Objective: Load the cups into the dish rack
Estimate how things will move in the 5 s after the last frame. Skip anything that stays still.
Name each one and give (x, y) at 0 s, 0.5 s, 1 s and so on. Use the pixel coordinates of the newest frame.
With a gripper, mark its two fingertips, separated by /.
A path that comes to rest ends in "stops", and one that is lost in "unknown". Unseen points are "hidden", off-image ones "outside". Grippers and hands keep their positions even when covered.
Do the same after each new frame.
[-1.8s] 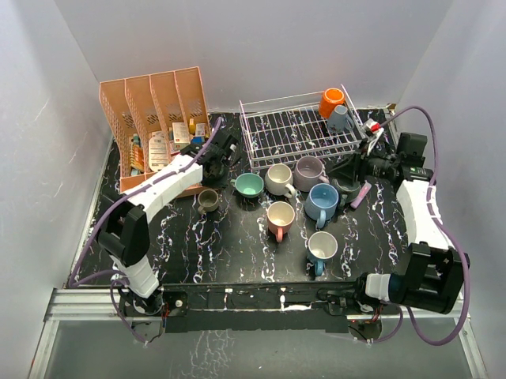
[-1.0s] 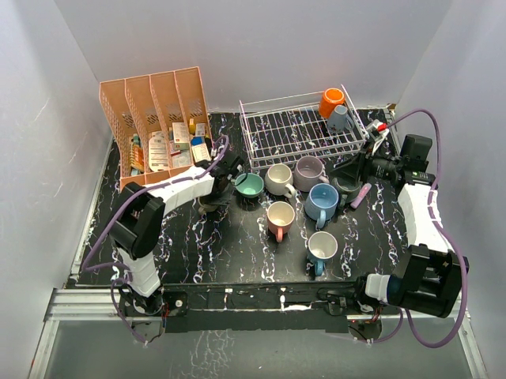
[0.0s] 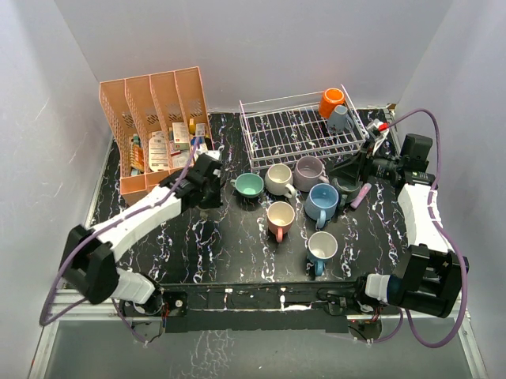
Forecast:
small grey-beige cup: hidden (234, 184) (262, 158) (265, 150) (275, 154) (281, 156) (281, 154) (280, 155) (279, 158) (280, 161) (281, 163)
robot's left gripper: (218, 202)/(219, 202) (242, 182)/(243, 182) (265, 159)/(265, 159) (265, 155)/(264, 155) (275, 159)/(275, 160) (281, 162)/(280, 163) (281, 160)/(281, 161) (282, 159)/(280, 161) (273, 156)/(269, 168) (266, 155)/(265, 171) (256, 155)/(261, 171)
robot's right gripper: (330, 172)/(334, 167) (325, 176)/(327, 171) (309, 177)/(310, 168) (302, 194)/(304, 172) (290, 187)/(293, 168) (280, 182)/(282, 167) (277, 175)/(278, 173) (277, 175)/(277, 173) (276, 177)/(277, 174) (278, 180)/(278, 177) (280, 181)/(280, 178)

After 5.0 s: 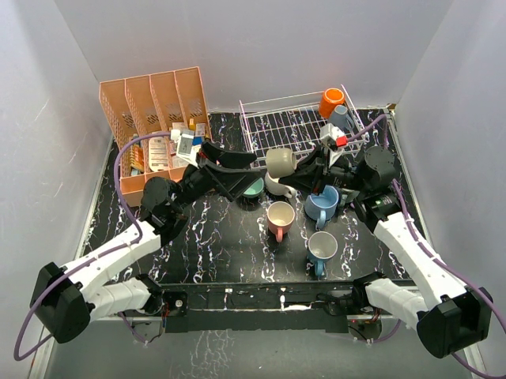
small grey-beige cup: (281, 163) (285, 153) (300, 128) (319, 118) (325, 121) (330, 125) (335, 128) (337, 130) (336, 132) (331, 134) (330, 135)
robot's left gripper: (256, 156)/(261, 171) (245, 163)/(258, 174) (240, 175)/(256, 180) (237, 179)/(255, 184) (232, 181)/(250, 186) stops
robot's right gripper: (280, 181)/(281, 178) (287, 171)/(287, 168) (305, 142)/(306, 140) (323, 130)/(325, 128) (339, 128)/(341, 126) (344, 137)/(345, 135) (346, 137)/(347, 135) (347, 137)/(348, 135) (346, 137)/(347, 135) stops

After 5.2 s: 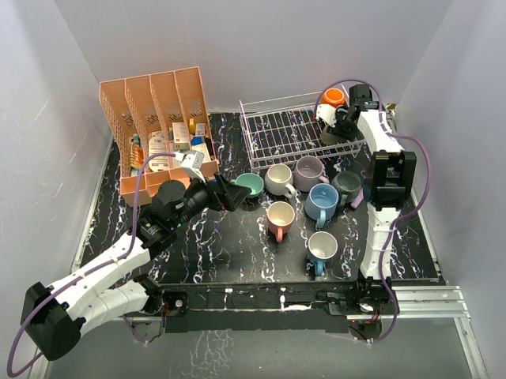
small grey-beige cup: (330, 135) (330, 135) (330, 135) (330, 135) (330, 135) (336, 135) (342, 136) stops
robot's left gripper: (232, 185)/(250, 189) (232, 185)/(251, 189) (233, 185)/(251, 188) (231, 186)/(250, 190) (231, 188)/(250, 191) (231, 188)/(249, 191) (231, 188)/(249, 191) (231, 188)/(249, 191) (231, 189)/(249, 190) (234, 184)/(253, 185) (244, 181)/(264, 179)
robot's right gripper: (343, 137)/(345, 131) (343, 136)/(346, 128) (329, 134)/(333, 126) (317, 133)/(318, 133) (318, 130)/(318, 130) (326, 134)/(326, 134) (332, 131)/(333, 130) (328, 124)/(330, 122) (314, 152)/(320, 145) (320, 181)/(326, 169) (322, 190)/(328, 177)

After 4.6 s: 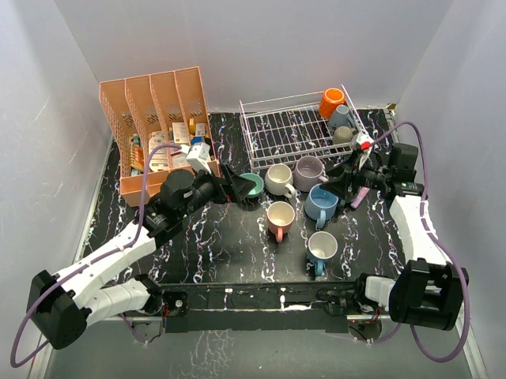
pink mug: (280, 219) (280, 219) (280, 219) (280, 219) (281, 219) (275, 220) (268, 212) (257, 191) (260, 176) (267, 171) (275, 166)
robot's left gripper: (236, 182)/(255, 182) (247, 182)/(269, 182) (260, 192)/(278, 201) (264, 201)/(276, 208) (272, 210)/(272, 210) (265, 213)/(265, 213) (257, 204)/(257, 204) (245, 188)/(245, 188) (250, 176)/(250, 176) (257, 172)/(257, 172) (266, 159)/(266, 159)

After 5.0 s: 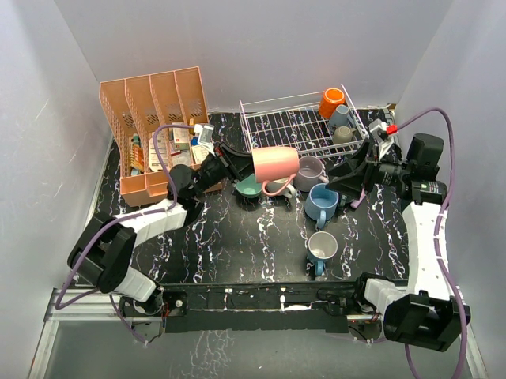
pink mug: (276, 166) (295, 161) (309, 155) (314, 158) (313, 155) (312, 156) (309, 158) (307, 139) (306, 113) (305, 100) (305, 106)
robot's left gripper: (266, 159)/(266, 159) (284, 152)/(285, 152) (297, 143)/(297, 144) (301, 146)/(302, 147) (300, 144)/(300, 144) (300, 145)/(300, 145) (287, 141)/(292, 151) (246, 154)/(256, 166) (221, 174)/(238, 184) (213, 187)/(230, 194) (213, 188)/(231, 193)
robot's right gripper: (326, 187)/(328, 174) (320, 202)/(320, 187) (306, 198)/(308, 182) (301, 183)/(303, 174) (301, 178)/(302, 175) (300, 182)/(300, 181) (299, 183)/(299, 182) (299, 172)/(300, 170) (304, 137)/(305, 136) (305, 120)/(307, 120) (308, 121)/(310, 120)

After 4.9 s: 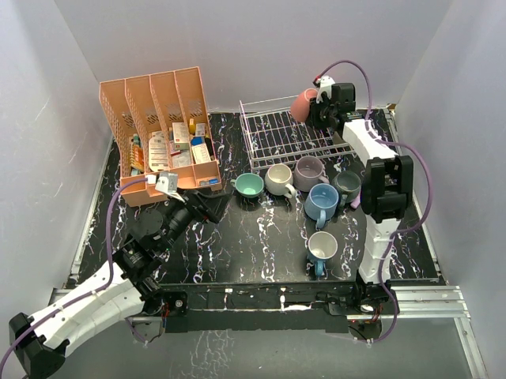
robot's right gripper: (308, 121)/(310, 120) (312, 120)/(314, 120) (313, 115)/(315, 114) (312, 117)/(315, 117) (312, 113)/(316, 112) (314, 111)/(319, 109) (310, 95)/(320, 90) (305, 109)/(305, 109) (315, 114)/(315, 114) (324, 110)/(325, 110) (316, 107)/(318, 105)

